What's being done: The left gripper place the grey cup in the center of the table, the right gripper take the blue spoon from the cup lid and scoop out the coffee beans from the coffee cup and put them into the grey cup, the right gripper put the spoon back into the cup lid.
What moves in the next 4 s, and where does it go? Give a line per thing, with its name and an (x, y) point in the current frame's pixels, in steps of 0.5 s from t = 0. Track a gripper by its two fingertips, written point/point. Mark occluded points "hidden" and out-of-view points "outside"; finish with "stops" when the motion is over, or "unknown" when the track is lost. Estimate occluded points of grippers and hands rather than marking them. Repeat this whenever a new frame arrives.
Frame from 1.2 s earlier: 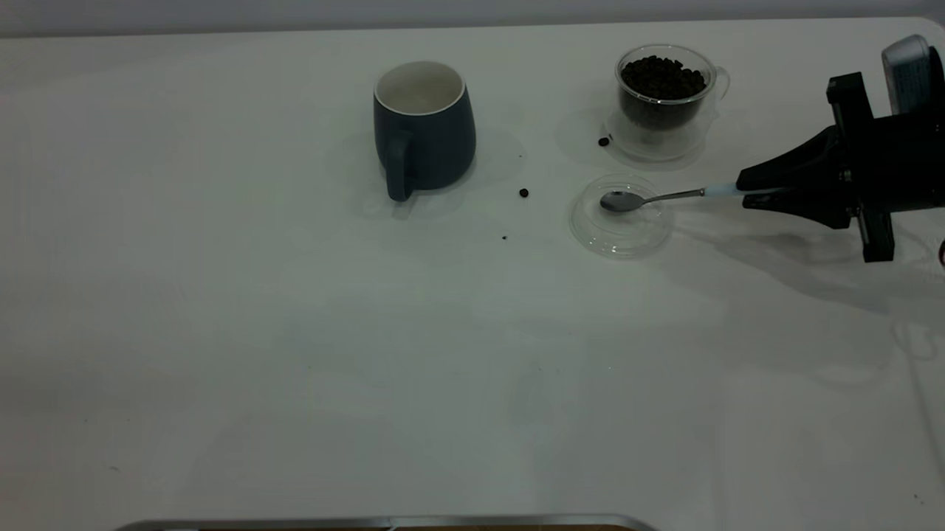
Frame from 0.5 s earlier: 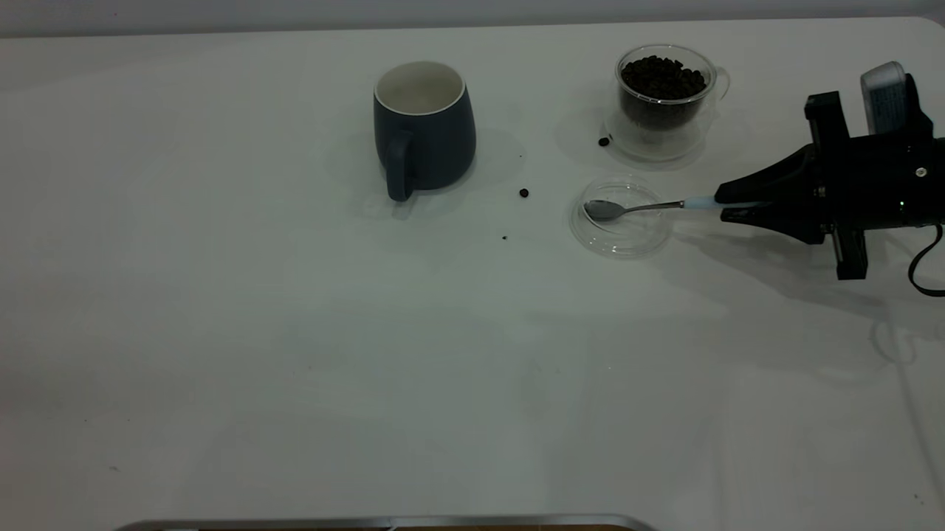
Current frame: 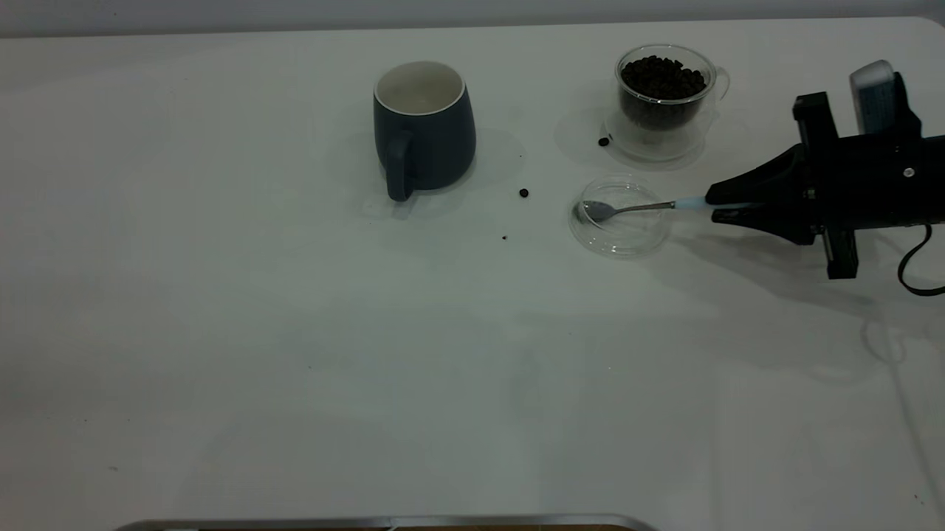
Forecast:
robot's right gripper: (711, 202)/(714, 214) (697, 194)/(710, 234) (697, 198)/(719, 253) (781, 166)/(812, 214) outside outside outside outside outside

